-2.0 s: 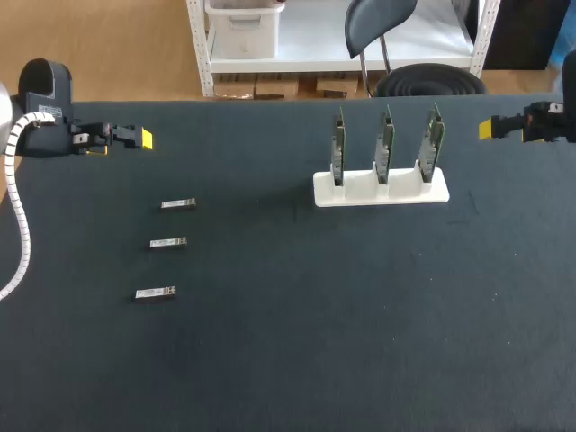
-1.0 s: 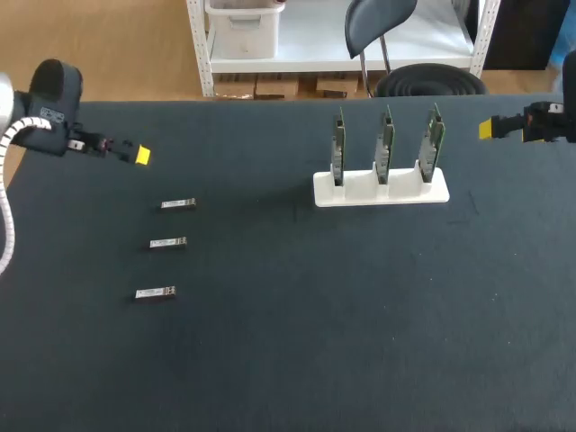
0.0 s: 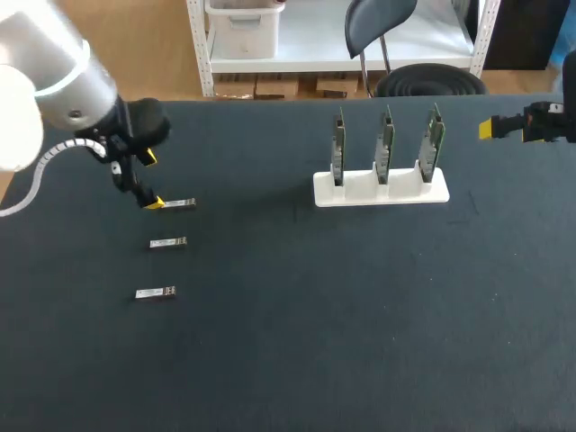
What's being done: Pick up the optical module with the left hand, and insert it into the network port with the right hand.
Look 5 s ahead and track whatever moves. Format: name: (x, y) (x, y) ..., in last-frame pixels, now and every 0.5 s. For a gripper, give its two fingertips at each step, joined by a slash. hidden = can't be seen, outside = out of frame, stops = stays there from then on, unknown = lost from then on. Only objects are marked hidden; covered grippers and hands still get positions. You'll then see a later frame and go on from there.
silver optical module: (178, 204) (178, 204) (178, 204) (178, 204) (179, 199) (182, 156) (187, 67) (217, 36) (256, 48) (300, 55) (318, 60)
robot's left gripper: (151, 165)/(158, 204) (158, 173)/(165, 210) (164, 185)/(170, 221) (165, 193)/(171, 224) (168, 206)/(169, 212) (170, 168)/(173, 171) (179, 70)/(184, 72) (213, 53)/(216, 54) (256, 62)/(258, 65) (301, 68)/(302, 72) (323, 78)/(323, 82)

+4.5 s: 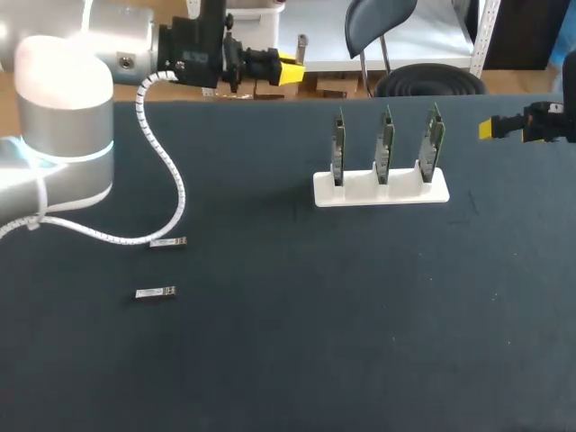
silver optical module: (300, 55) (318, 60) (336, 65) (344, 72) (345, 79) (347, 85) (348, 90) stops
robot's left gripper: (301, 68)/(302, 72) (323, 78)/(323, 82) (340, 76)/(341, 80) (345, 83)/(346, 87) (345, 90)/(346, 94) (348, 98)/(348, 102) stops
robot's right gripper: (484, 134)/(523, 137) (484, 134)/(523, 137) (484, 134)/(523, 137) (484, 134)/(523, 137) (484, 134)/(523, 137) (484, 134)/(523, 137) (484, 134)/(523, 137) (484, 130)/(523, 131) (471, 85)/(506, 69) (421, 90)/(439, 62) (398, 98)/(396, 63)

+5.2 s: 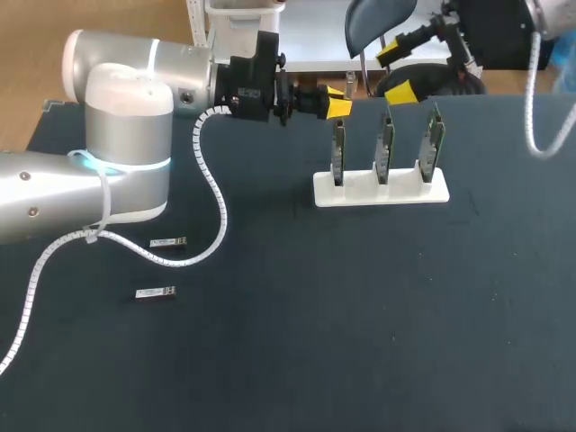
robot's left gripper: (348, 102)/(349, 106) (348, 102)/(349, 106) (348, 102)/(349, 106) (348, 102)/(349, 106) (348, 102)/(349, 106) (348, 102)/(349, 106) (348, 102)/(349, 106) (348, 102)/(349, 106) (348, 102)/(349, 106) (348, 101)/(349, 107) (344, 95)/(349, 121)
robot's right gripper: (388, 96)/(379, 62) (379, 92)/(358, 70) (371, 85)/(350, 66) (367, 88)/(348, 67) (362, 90)/(348, 66) (355, 91)/(349, 63) (352, 96)/(347, 67) (350, 92)/(344, 65) (349, 89)/(345, 72) (348, 86)/(347, 82) (349, 87)/(348, 83)

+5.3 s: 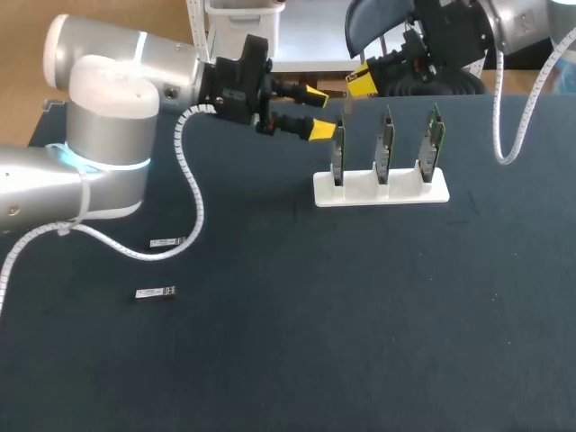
silver optical module: (349, 95) (352, 96) (354, 97) (353, 98) (348, 101) (343, 104) (342, 104) (342, 104) (342, 104) (340, 108) (340, 109)
robot's left gripper: (326, 102)/(332, 129) (318, 119)/(323, 147) (319, 127)/(324, 154) (323, 130)/(327, 157) stops
robot's right gripper: (351, 88)/(350, 84) (353, 90)/(352, 86) (355, 91)/(354, 87) (354, 92)/(353, 88) (350, 96)/(349, 92) (342, 98)/(341, 93) (339, 102)/(338, 97) (338, 103)/(337, 98) (341, 97)/(340, 92) (340, 102)/(339, 97) (339, 102)/(338, 97)

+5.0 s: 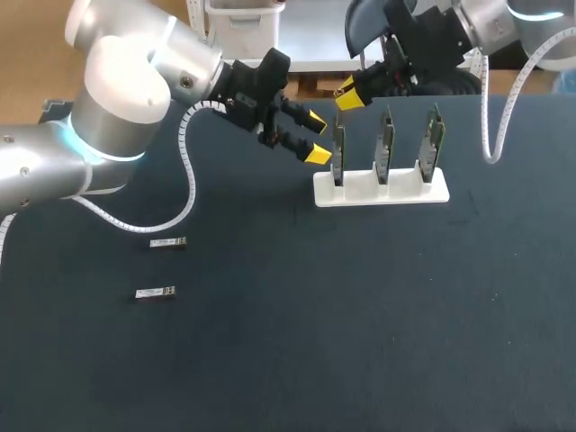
silver optical module: (340, 109) (340, 108) (340, 113) (340, 119) (340, 125) (339, 131) stops
robot's right gripper: (339, 102)/(338, 97) (339, 101)/(339, 96) (340, 105)/(340, 101) (341, 111)/(338, 96) (347, 104)/(342, 86) (338, 100)/(338, 100) (337, 107)/(337, 107) (336, 112)/(336, 112) (337, 114)/(337, 114) (336, 114)/(336, 114) (339, 99)/(339, 99)

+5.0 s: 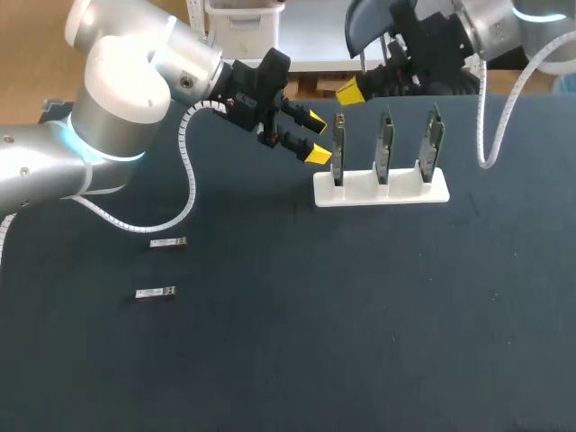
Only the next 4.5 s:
robot's left gripper: (324, 129)/(327, 157) (324, 129)/(327, 157) (324, 129)/(327, 157) (324, 129)/(327, 157) (324, 129)/(327, 157) (324, 129)/(327, 157) (287, 125)/(288, 159) (204, 167)/(207, 206) (166, 204)/(170, 248) (153, 219)/(153, 263)
robot's right gripper: (339, 99)/(339, 99) (373, 87)/(373, 87) (404, 97)/(403, 97) (411, 105)/(411, 105) (410, 107)/(407, 102) (415, 117)/(403, 93) stops

